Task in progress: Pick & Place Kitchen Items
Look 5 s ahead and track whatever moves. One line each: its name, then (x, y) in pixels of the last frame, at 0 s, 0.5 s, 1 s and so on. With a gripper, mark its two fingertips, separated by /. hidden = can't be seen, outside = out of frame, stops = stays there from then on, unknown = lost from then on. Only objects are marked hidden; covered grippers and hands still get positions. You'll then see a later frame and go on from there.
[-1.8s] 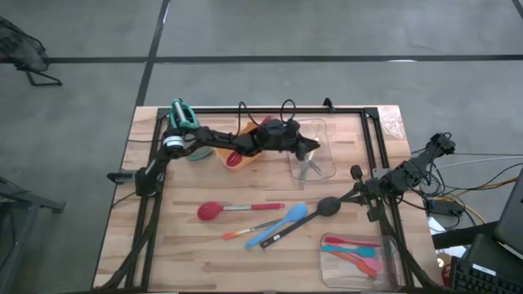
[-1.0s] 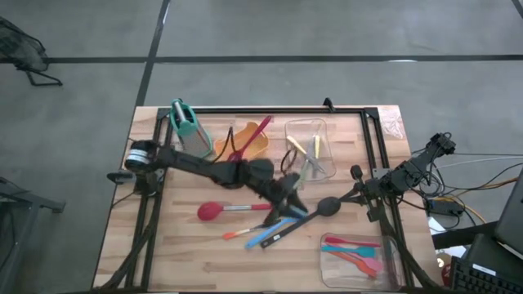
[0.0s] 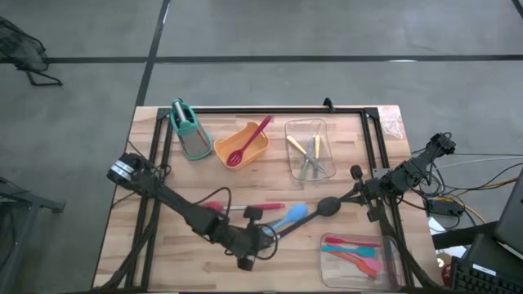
robot's left gripper: (271, 237)/(270, 245) (246, 232)/(245, 239) (237, 226)/(238, 236) (237, 229)/(237, 239) (237, 232)/(237, 235) (240, 233)/(240, 233) (250, 230)/(250, 236) (252, 220)/(252, 229) (256, 226)/(256, 235) (244, 237)/(244, 246) (234, 237)/(236, 246)

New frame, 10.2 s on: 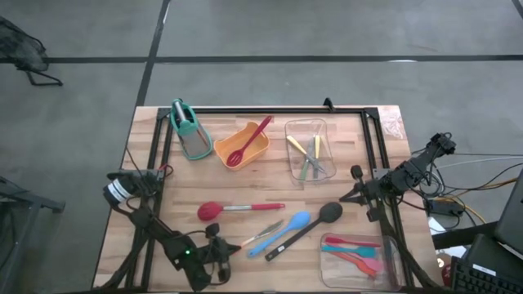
robot's left gripper: (240, 248)/(240, 248) (250, 236)/(250, 237) (250, 239)/(250, 239) (244, 235)/(244, 236) (245, 239)/(245, 239) (249, 255)/(249, 255) (247, 252)/(247, 252) (247, 242)/(247, 242) (255, 235)/(255, 236) (254, 234)/(254, 234) (242, 235)/(242, 236)
robot's right gripper: (339, 201)/(339, 200) (339, 201)/(339, 200) (339, 201)/(339, 200) (341, 199)/(340, 199) (342, 198)/(342, 198) (340, 199)/(340, 199) (340, 199)/(340, 199) (339, 198)/(339, 198) (330, 192)/(330, 191) (323, 196)/(323, 196) (304, 210)/(304, 210)

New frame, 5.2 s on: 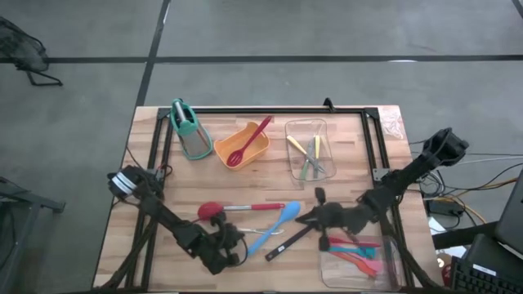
blue spoon: (275, 227) (275, 227) (275, 227) (274, 226) (272, 224) (273, 224) (273, 224) (273, 225) (274, 225) (274, 229) (277, 239)
robot's left gripper: (242, 235)/(243, 235) (240, 227)/(241, 227) (240, 226)/(240, 227) (236, 223)/(236, 223) (245, 227)/(245, 227) (244, 229)/(245, 230) (244, 228)/(244, 228) (245, 226)/(245, 226) (246, 237)/(246, 237) (243, 229)/(243, 229) (244, 228)/(244, 228)
robot's right gripper: (295, 219)/(295, 219) (282, 232)/(282, 232) (261, 234)/(261, 233) (277, 230)/(277, 230) (264, 222)/(264, 222) (262, 232)/(262, 231) (274, 231)/(274, 231) (258, 225)/(258, 225) (260, 224)/(260, 224) (263, 231)/(263, 231) (270, 239)/(270, 238)

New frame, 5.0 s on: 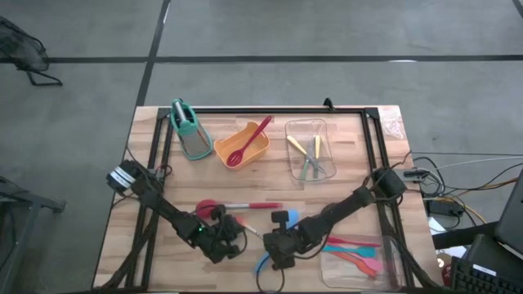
orange-handled knife: (257, 234) (257, 234) (257, 236) (258, 239) (258, 242) (256, 243) (254, 244) (251, 246) (248, 249) (241, 252) (234, 259)
blue spoon: (277, 239) (277, 239) (284, 239) (289, 238) (289, 239) (285, 239) (281, 240) (280, 238) (279, 236) (286, 239) (286, 239)
robot's left gripper: (244, 228)/(244, 228) (259, 230)/(259, 231) (258, 228)/(259, 229) (256, 229)/(256, 229) (264, 242)/(264, 242) (262, 237)/(262, 238) (262, 237)/(262, 237) (258, 238)/(258, 238) (255, 239)/(255, 239) (250, 237)/(250, 238) (237, 258)/(236, 258)
robot's right gripper: (270, 239)/(270, 238) (269, 238)/(269, 238) (273, 242)/(273, 242) (284, 232)/(284, 232) (278, 228)/(278, 227) (277, 243)/(277, 243) (268, 246)/(268, 246) (260, 238)/(260, 237) (271, 236)/(271, 236) (289, 235)/(289, 235) (281, 225)/(281, 225)

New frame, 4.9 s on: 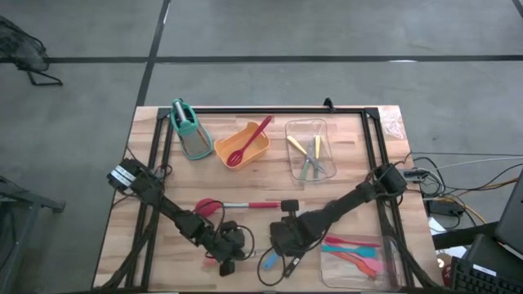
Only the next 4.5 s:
orange-handled knife: (235, 256) (230, 268) (231, 271) (234, 270) (233, 270) (233, 270) (231, 271) (230, 272) (231, 270) (233, 268)
robot's left gripper: (239, 253)/(239, 254) (233, 265)/(233, 266) (242, 269)/(242, 270) (234, 274)/(233, 275) (218, 265)/(218, 265) (216, 265)/(216, 266) (212, 269)/(212, 269) (211, 280)/(211, 280) (212, 283)/(212, 283) (213, 288)/(213, 289)
robot's right gripper: (283, 226)/(283, 226) (264, 229)/(264, 229) stops

